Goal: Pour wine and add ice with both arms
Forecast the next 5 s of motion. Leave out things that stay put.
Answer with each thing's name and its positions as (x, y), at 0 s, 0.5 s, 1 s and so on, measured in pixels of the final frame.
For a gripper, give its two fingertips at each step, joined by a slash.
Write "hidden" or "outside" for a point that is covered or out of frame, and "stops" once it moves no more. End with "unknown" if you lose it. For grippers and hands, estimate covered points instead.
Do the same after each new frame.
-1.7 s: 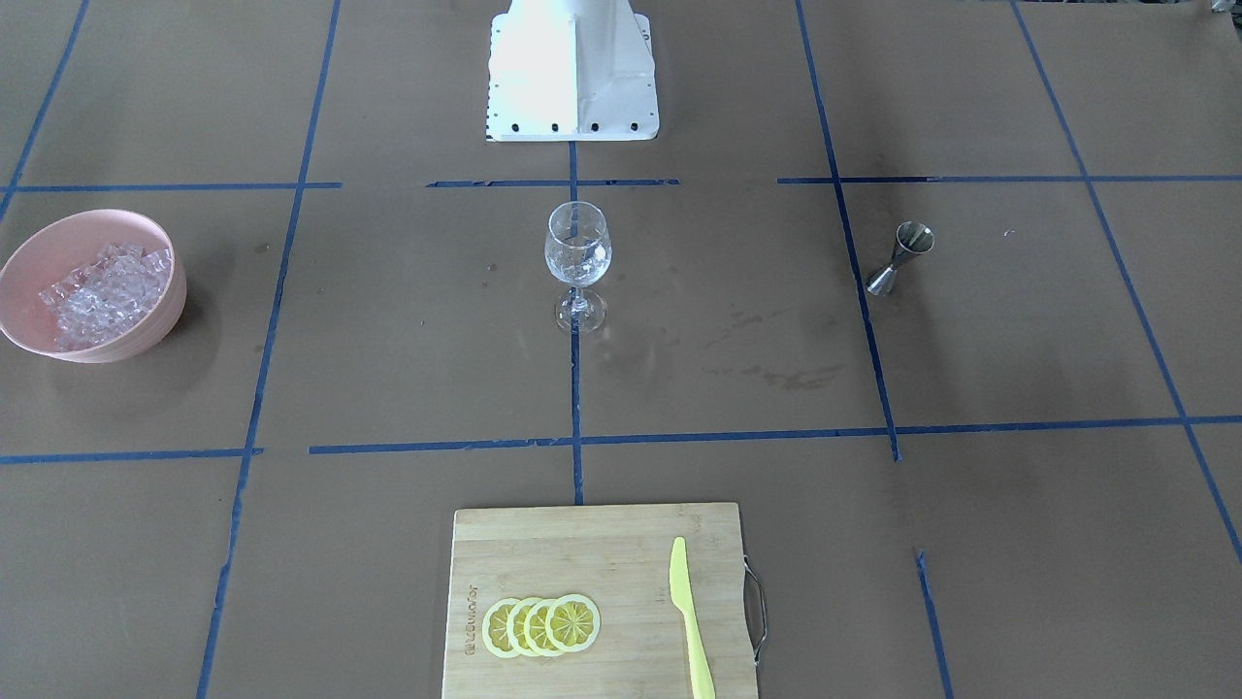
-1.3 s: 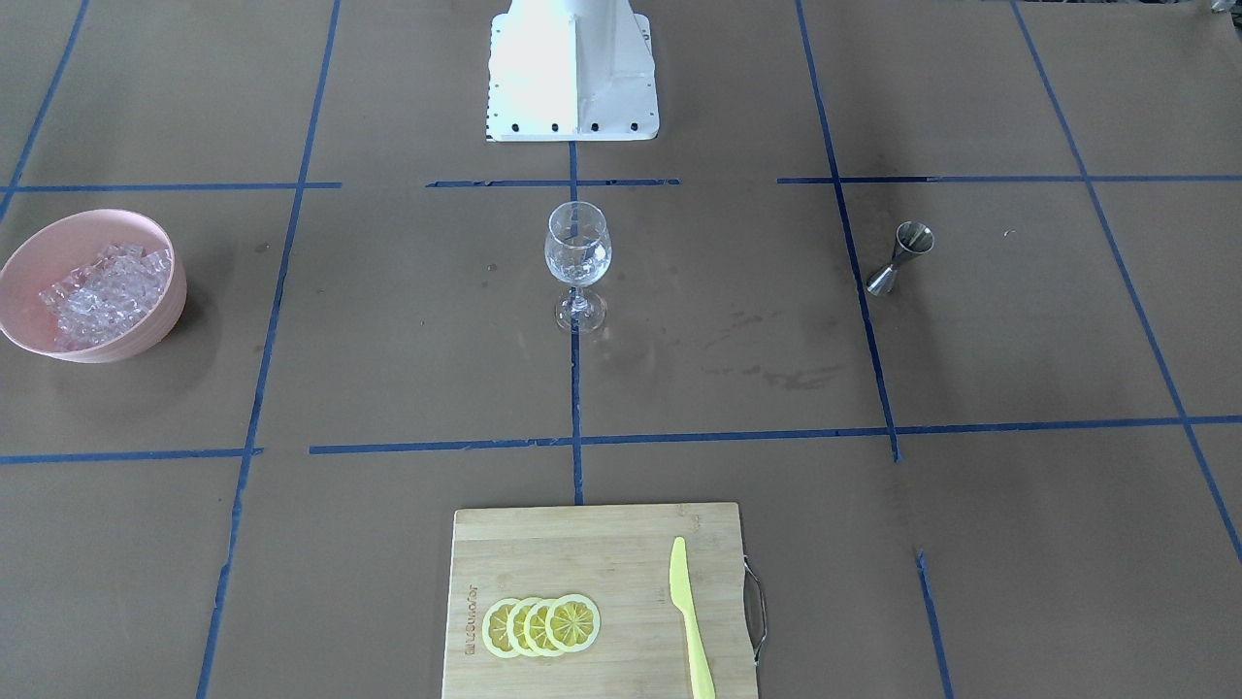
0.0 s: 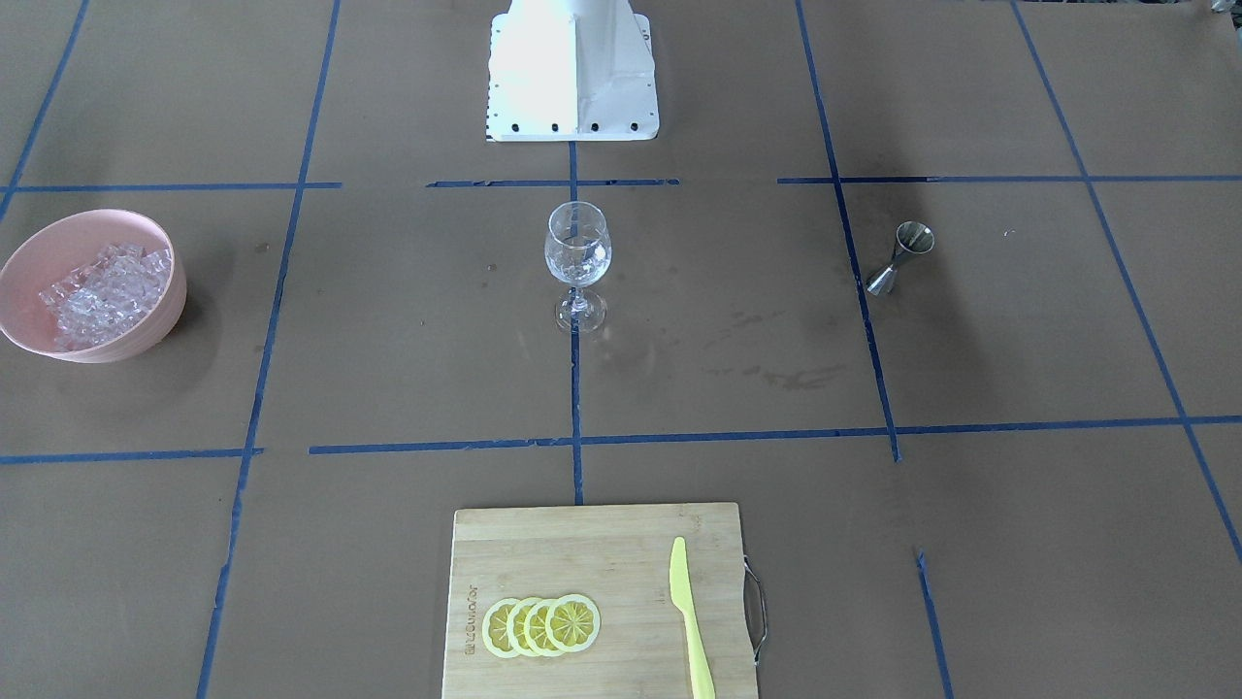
robot's left gripper: outside (1230, 268)/(1140, 233) (1097, 269)/(1017, 240) (1027, 258)/(950, 241) (966, 235)/(894, 222) (941, 246)/(873, 235) (928, 260)/(862, 250) (923, 270)/(861, 261) (920, 273)/(867, 264) (907, 275)/(878, 270) (906, 276)/(881, 271)

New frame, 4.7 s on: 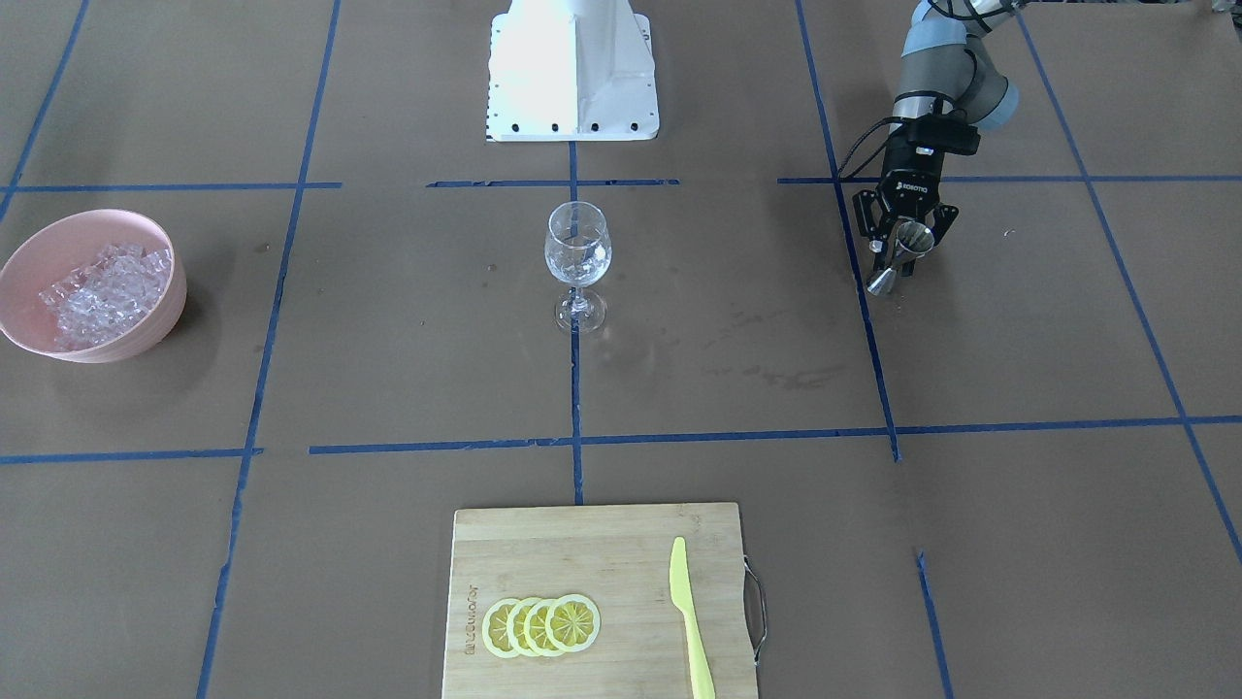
steel jigger: (900, 258) (903, 258) (897, 256) (872, 249) (846, 241) (787, 235) (715, 229) (650, 223) (648, 221) stops
robot's left gripper: (907, 275)/(879, 270) (907, 276)/(883, 272) (903, 274)/(888, 272) (897, 267)/(882, 265) (859, 259)/(843, 255) (780, 267)/(764, 262) (689, 258)/(672, 254) (658, 251)/(642, 247) (655, 247)/(641, 248) (656, 242)/(645, 245) (649, 235)/(643, 241)

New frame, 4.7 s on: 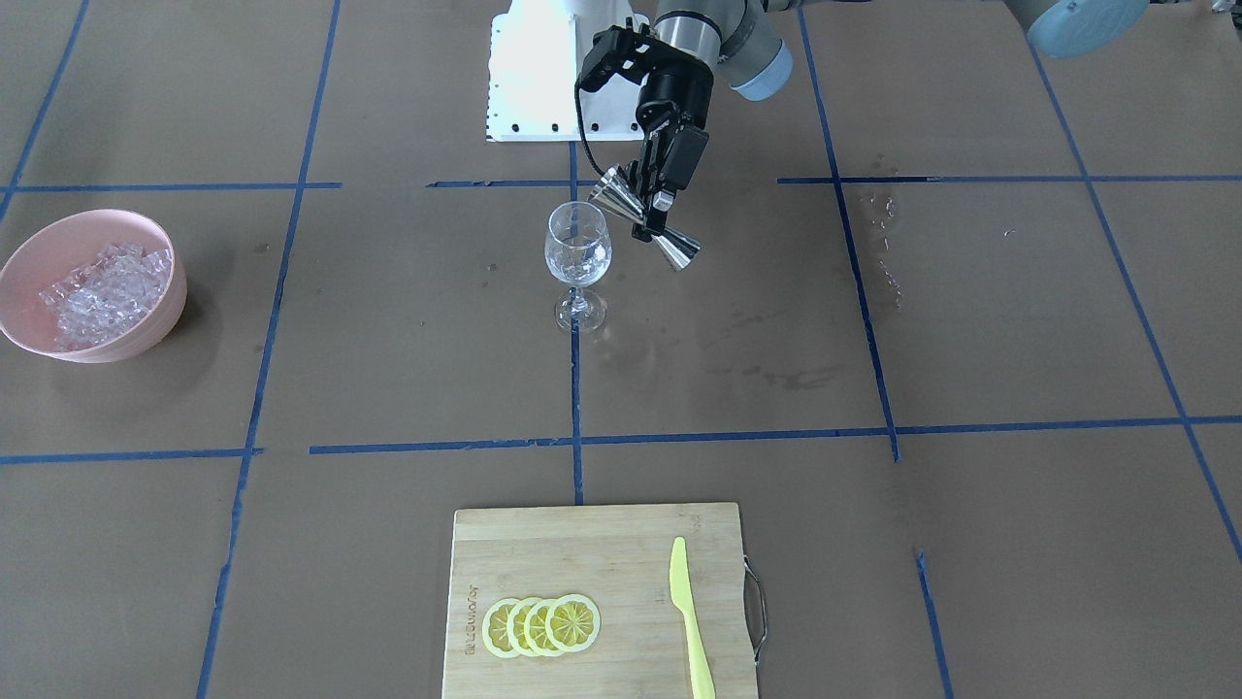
steel jigger: (644, 217) (640, 211) (638, 205) (649, 197) (669, 185) (689, 172) (753, 166) (852, 165) (894, 173) (924, 184) (935, 200)
robot's left gripper: (654, 238)/(645, 243) (644, 231)/(639, 238) (645, 223)/(644, 231) (644, 218)/(645, 227) (647, 203)/(645, 213) (681, 188)/(675, 198) (758, 188)/(748, 197) (859, 182)/(846, 188) (916, 176)/(900, 175) (933, 198)/(917, 192) (929, 223)/(914, 217)

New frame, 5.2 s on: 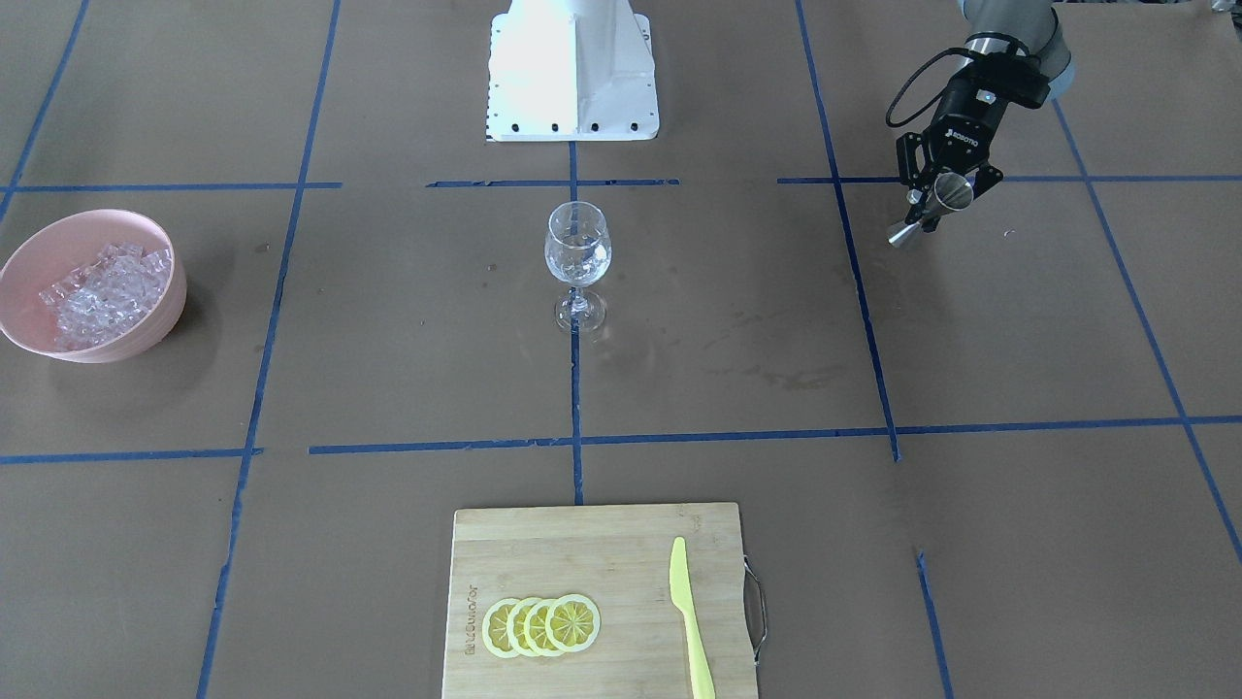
steel jigger: (933, 208) (932, 231) (929, 250) (921, 256) (913, 262) (907, 266) stops
robot's left gripper: (927, 230)/(912, 224) (931, 254)/(917, 249) (929, 271)/(914, 267) (918, 277)/(904, 274) (911, 280)/(897, 277) (905, 284)/(890, 281) (903, 284)/(889, 281) (905, 285)/(889, 282) (914, 286)/(882, 279) (942, 277)/(878, 265) (960, 259)/(892, 247)

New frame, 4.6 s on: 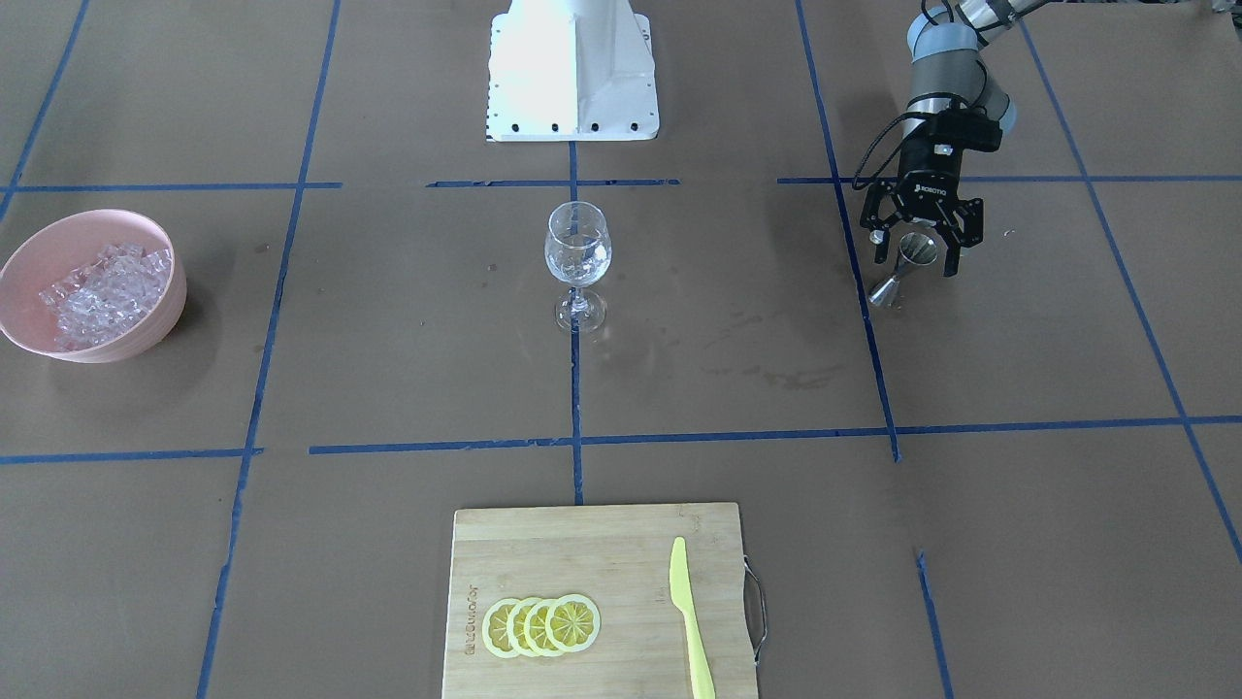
robot's left gripper: (947, 275)/(882, 263) (961, 257)/(893, 244) (1010, 287)/(932, 271) (1163, 356)/(1064, 342) outside outside outside outside outside stops
robot's right gripper: outside outside outside outside outside outside outside outside (42, 256)/outside (101, 285)/(31, 291) (106, 301)/(42, 303)

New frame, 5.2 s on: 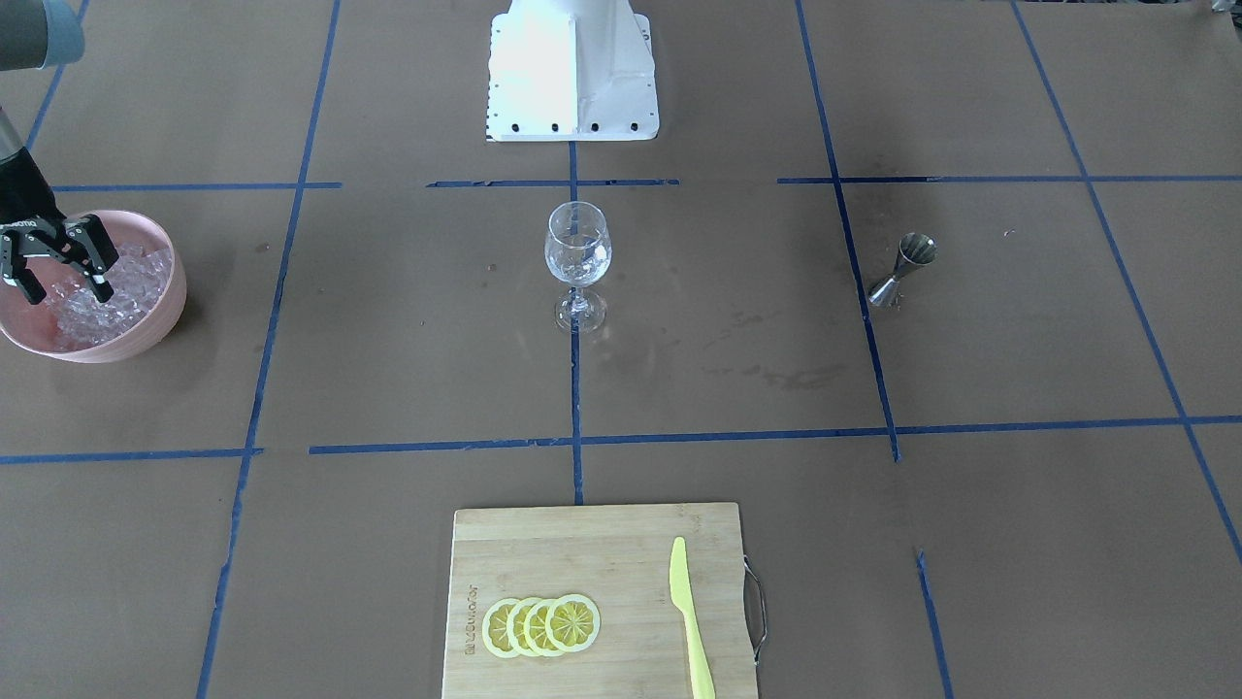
clear ice cube: (87, 291) (88, 290) (89, 288) (140, 275) (212, 259) (315, 233) (452, 203) (553, 199) (574, 205) (578, 216) (576, 253)
robot's right gripper: (110, 302)/(47, 304) (111, 304)/(68, 306) (104, 300)/(86, 302) (132, 270)/(113, 273) (211, 259)/(193, 265) (329, 236)/(310, 242) (471, 195)/(451, 199) (577, 197)/(557, 201) (592, 211)/(573, 214) (592, 216)/(573, 219) (614, 204)/(549, 215)

